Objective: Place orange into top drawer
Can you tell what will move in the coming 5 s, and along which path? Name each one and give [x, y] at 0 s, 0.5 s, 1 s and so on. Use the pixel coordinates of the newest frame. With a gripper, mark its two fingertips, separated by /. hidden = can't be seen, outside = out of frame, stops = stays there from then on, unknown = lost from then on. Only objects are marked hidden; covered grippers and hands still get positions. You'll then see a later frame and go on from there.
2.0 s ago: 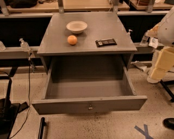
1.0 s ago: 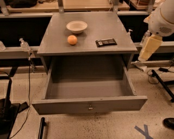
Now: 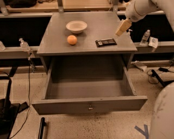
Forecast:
orange: [72, 40] [72, 40] [72, 40] [72, 40] [72, 40] [72, 40] [72, 40] [72, 40] [72, 40] [70, 41] [68, 42]
robot gripper with yellow fingers: [116, 35]/[124, 5] [105, 29]/[116, 5] [102, 22]/[115, 1] [99, 24]/[112, 3] [91, 28]/[101, 7] [82, 36]/[90, 13] [76, 45]/[82, 21] [72, 48]/[78, 27] [68, 50]/[74, 30] [67, 46]/[70, 35] [65, 45]/[67, 36]

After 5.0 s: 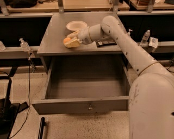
orange: [68, 42] [69, 40] [73, 36] [82, 44] [82, 45] [83, 50] [81, 65] [79, 73] [79, 77] [80, 80] [80, 83]
robot gripper with yellow fingers: [65, 45]/[67, 36] [67, 43]/[68, 33] [72, 40]/[73, 29] [81, 48]/[80, 37] [80, 49]/[80, 38] [81, 55]/[81, 43] [78, 69]/[79, 58] [77, 77]/[78, 66] [77, 81]/[77, 71] [77, 83]/[78, 74] [78, 86]/[78, 77]

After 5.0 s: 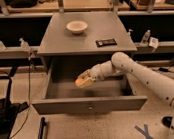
orange: [80, 83] [80, 83] [81, 84] [82, 85] [81, 86] [81, 86] [81, 87] [80, 88] [80, 94] [81, 95] [82, 93]
robot gripper with yellow fingers: [78, 86]/[78, 77] [78, 86]/[79, 77] [79, 87]/[79, 79] [79, 89]/[80, 80] [79, 90]/[80, 81] [79, 90]/[80, 81] [79, 90]/[79, 82] [79, 90]/[81, 78] [81, 97]/[83, 74] [82, 97]/[84, 73] [84, 96]/[87, 71]

